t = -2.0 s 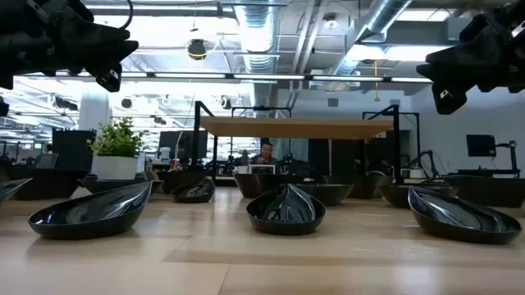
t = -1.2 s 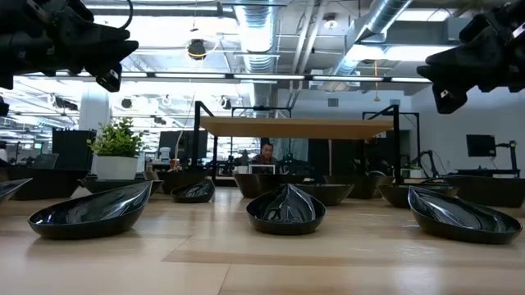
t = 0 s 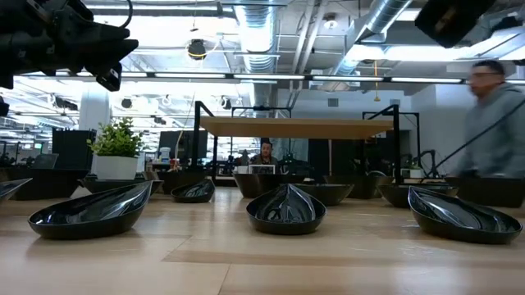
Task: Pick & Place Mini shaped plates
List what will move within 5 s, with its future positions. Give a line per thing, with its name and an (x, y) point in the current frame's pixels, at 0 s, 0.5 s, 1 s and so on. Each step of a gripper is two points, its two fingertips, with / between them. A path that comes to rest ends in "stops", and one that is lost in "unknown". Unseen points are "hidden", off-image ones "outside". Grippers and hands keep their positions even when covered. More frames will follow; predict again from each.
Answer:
robot's right gripper: outside (518, 41)/(513, 65) (520, 47)/(517, 74) outside/(511, 4) (508, 72)/(521, 88) (507, 144)/(522, 160) (481, 147)/(495, 162) (448, 147)/(474, 173) (446, 192)/(469, 212) (449, 199)/(464, 211) (453, 203)/(460, 208)

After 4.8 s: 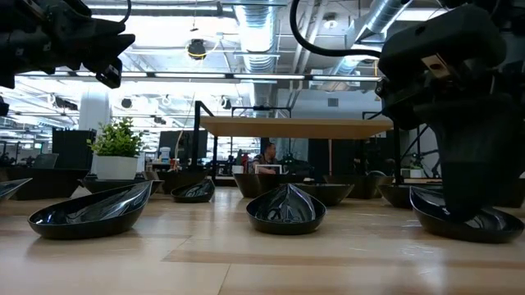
black teardrop mini plate: (467, 216) (469, 216) (468, 199) (439, 141) hidden hidden (308, 49) (338, 77) (349, 106) (345, 117) hidden
robot's right gripper: (451, 201)/(460, 208) (456, 204)/(457, 204) (453, 196)/(454, 196) (412, 132)/(412, 132) (325, 15)/(325, 15) outside (290, 51)/(290, 51) (344, 80)/(344, 80) (345, 111)/(345, 111) (346, 120)/(346, 120) (349, 122)/(349, 122)

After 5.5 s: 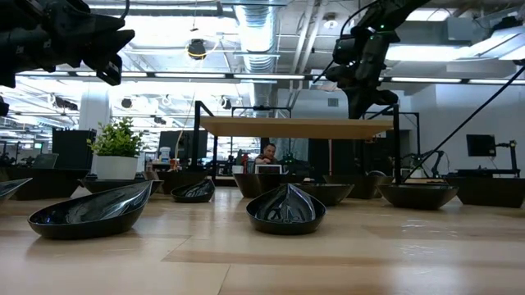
robot's left gripper: (133, 34)/(125, 25) (133, 33)/(125, 24) (133, 33)/(124, 24) (133, 33)/(125, 24) (133, 33)/(124, 24) (123, 24)/(112, 14) (115, 18)/(102, 8) stops
robot's right gripper: (349, 122)/(351, 123) (354, 112)/(356, 113) (363, 41)/(365, 44) outside (386, 35)/(389, 42) (307, 132)/(320, 143) (284, 163)/(311, 177) (296, 172)/(319, 182) (288, 172)/(311, 184) (298, 186)/(319, 195) (286, 192)/(309, 201)

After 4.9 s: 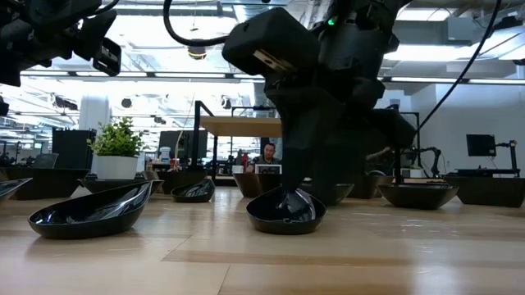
black teardrop mini plate: (286, 211) (278, 211) (283, 211) (307, 212) (298, 105) (322, 19) (341, 52) (346, 99) (347, 108) stops
robot's left gripper: (115, 15)/(101, 4) (114, 12)/(101, 2) (114, 12)/(101, 2) (114, 12)/(101, 2) (114, 12)/(101, 1) (116, 13)/(102, 2) (115, 11)/(102, 0) (115, 7)/outside (115, 6)/outside stops
robot's right gripper: (285, 182)/(307, 192) (288, 200)/(310, 209) (297, 201)/(311, 207) (297, 193)/(298, 194) (276, 114)/(276, 114) (322, 4)/(322, 4) (343, 54)/(343, 54) (343, 105)/(343, 105) (346, 109)/(346, 109) stops

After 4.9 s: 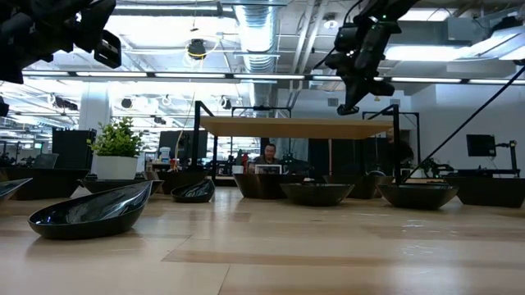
black teardrop mini plate: (348, 110) (348, 110) (348, 118) (348, 118) (348, 118) (354, 120) stops
robot's left gripper: (114, 3)/outside (114, 2)/outside outside outside outside outside outside outside outside outside outside
robot's right gripper: (346, 110)/(346, 110) (347, 111)/(347, 111) (344, 110)/(345, 111) (350, 88)/(351, 89) (334, 104)/(335, 104) (332, 113)/(332, 113) (351, 84)/(351, 84) (367, 114)/(367, 114) (368, 121)/(368, 121) stops

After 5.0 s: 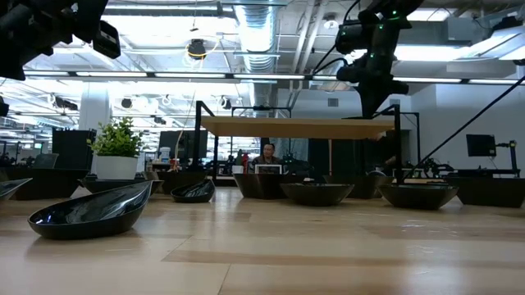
robot's left gripper: outside outside outside outside outside outside outside outside (230, 19)/(228, 2) (227, 106)/(231, 93) (211, 122)/(217, 110)
robot's right gripper: (364, 121)/(364, 121) (363, 120)/(363, 120) (362, 120)/(362, 120) (359, 85)/(359, 85) (383, 0)/(383, 0) (396, 8)/(396, 8) (402, 18)/(402, 18) (406, 31)/(406, 31) (406, 38)/(406, 38) (419, 2)/(419, 2) (419, 3)/(419, 3)

